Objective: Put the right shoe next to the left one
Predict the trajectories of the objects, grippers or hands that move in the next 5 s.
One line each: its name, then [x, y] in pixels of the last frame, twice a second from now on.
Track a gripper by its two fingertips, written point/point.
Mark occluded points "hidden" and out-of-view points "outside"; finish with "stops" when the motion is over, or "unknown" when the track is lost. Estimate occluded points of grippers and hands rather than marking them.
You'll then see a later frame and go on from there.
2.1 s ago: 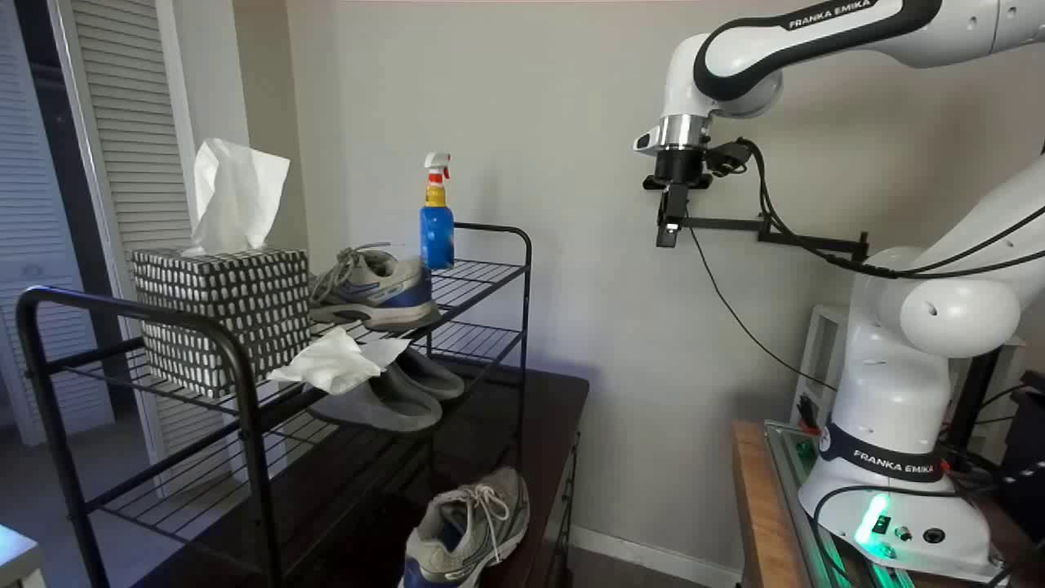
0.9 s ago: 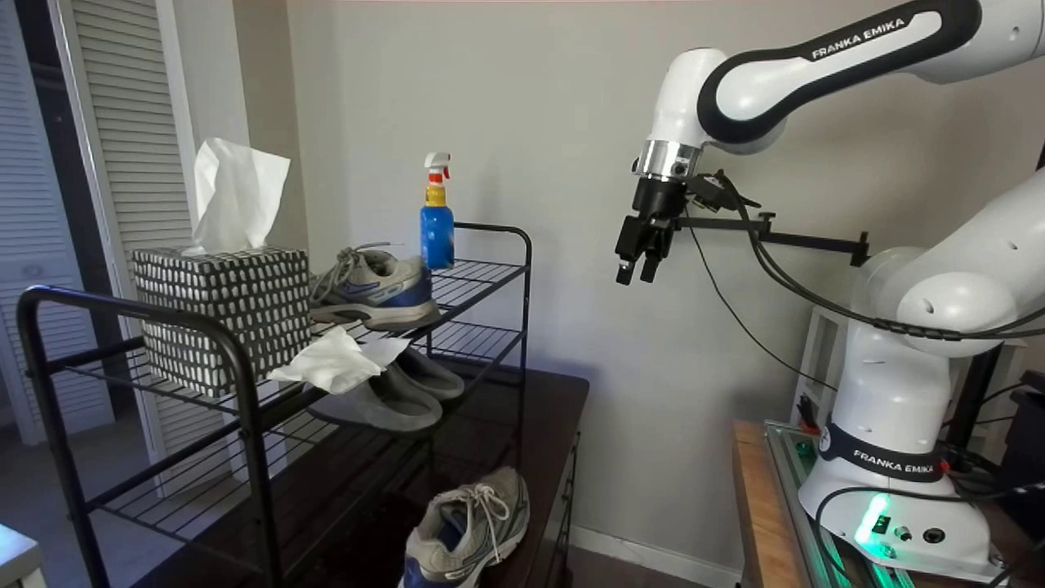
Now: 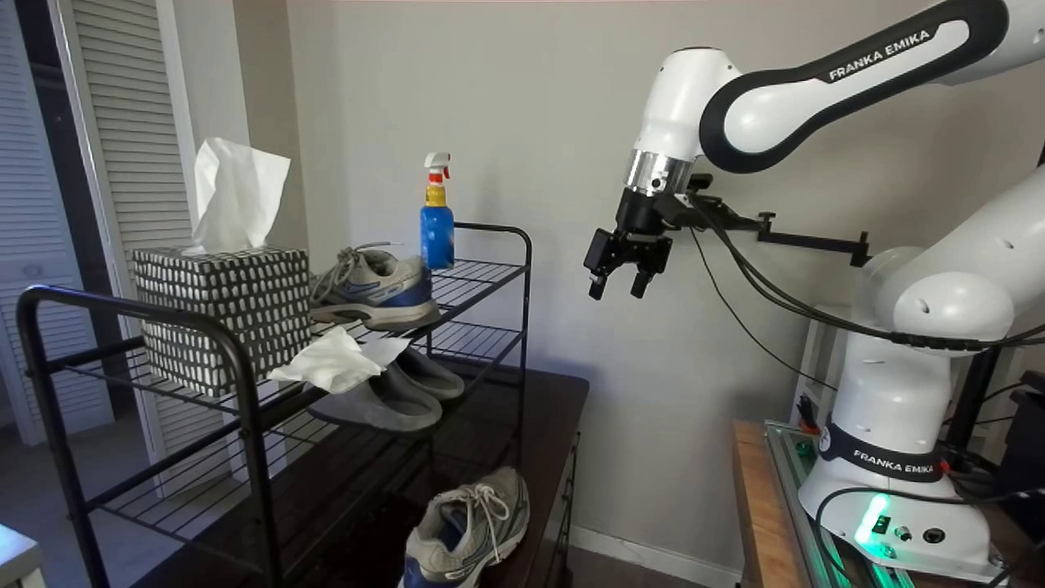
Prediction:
gripper: [633, 295]/[595, 297] [644, 377]/[595, 383] [611, 419]/[553, 417] [605, 438]/[543, 434] [597, 512]/[523, 508] [561, 542]/[487, 528] [534, 528]/[469, 498] [514, 558]/[451, 522] [498, 576]/[440, 537] outside/[429, 551] outside/[436, 572]

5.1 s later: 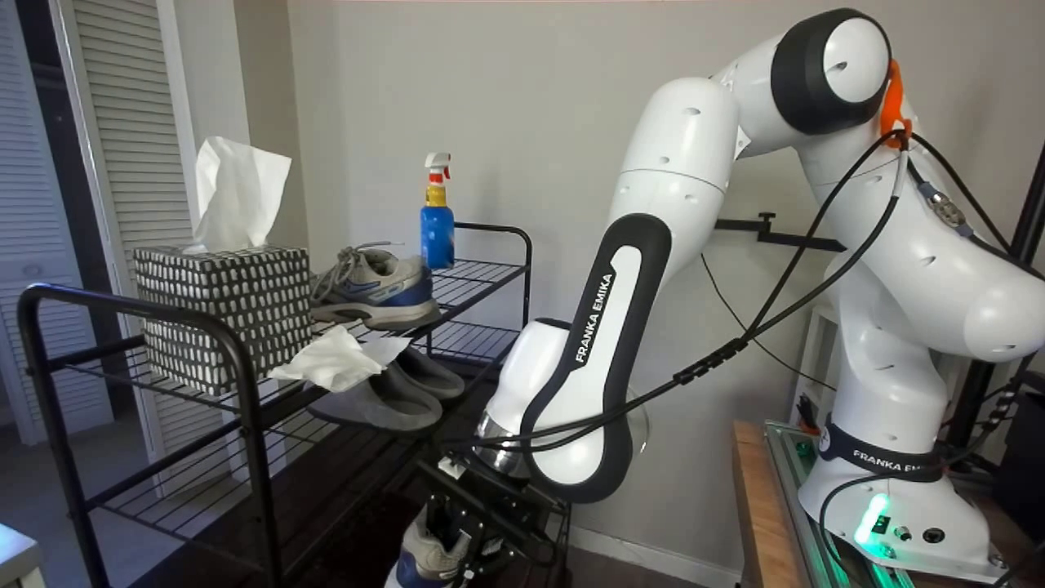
gray and blue sneaker: [451, 544] [463, 561] [529, 547] [556, 478] [563, 403] [565, 385] [582, 344] [589, 287] [562, 264] [538, 257] [514, 250]
gripper: [454, 586]/[440, 576] outside [559, 568]/[547, 567] [589, 487]/[577, 488] [596, 411]/[584, 412] [598, 415]/[586, 416] [619, 349]/[607, 350] [640, 287]/[631, 289] [597, 268]/[589, 268] [584, 270]/[578, 270] [573, 253]/[569, 253]

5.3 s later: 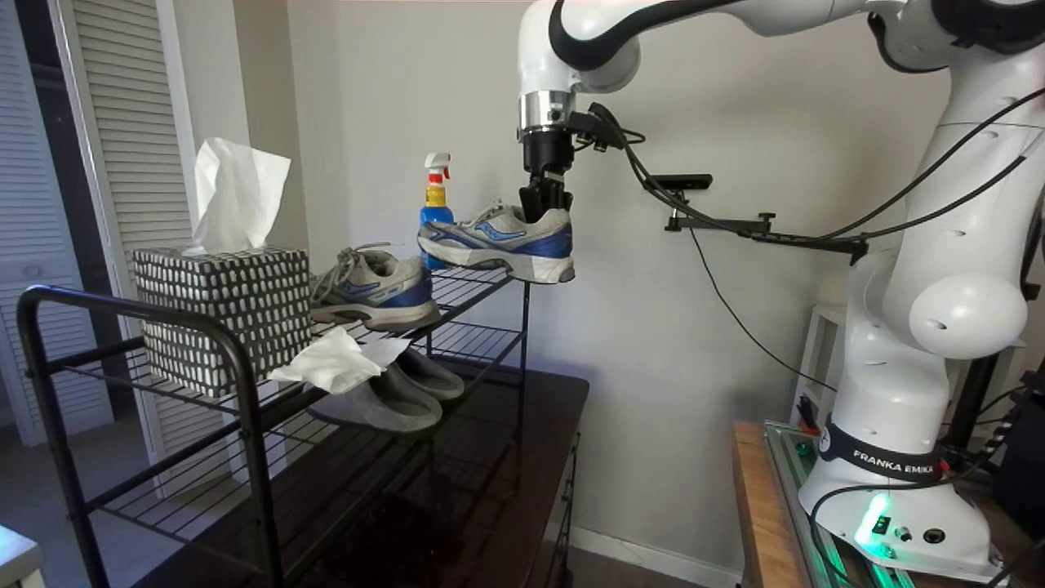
gray and blue sneaker: [501, 247] [458, 248] [428, 255] [413, 262] [412, 266] [413, 270] stops
gripper: [551, 252]/[547, 252] [506, 253]/[501, 253] [475, 258]/[469, 260] [458, 264]/[452, 265] [457, 267]/[451, 268] [456, 271]/[450, 272] [456, 271]/[449, 273] [459, 258]/[436, 263] [467, 220]/[434, 223] [500, 172]/[475, 169] [534, 186]/[510, 184]

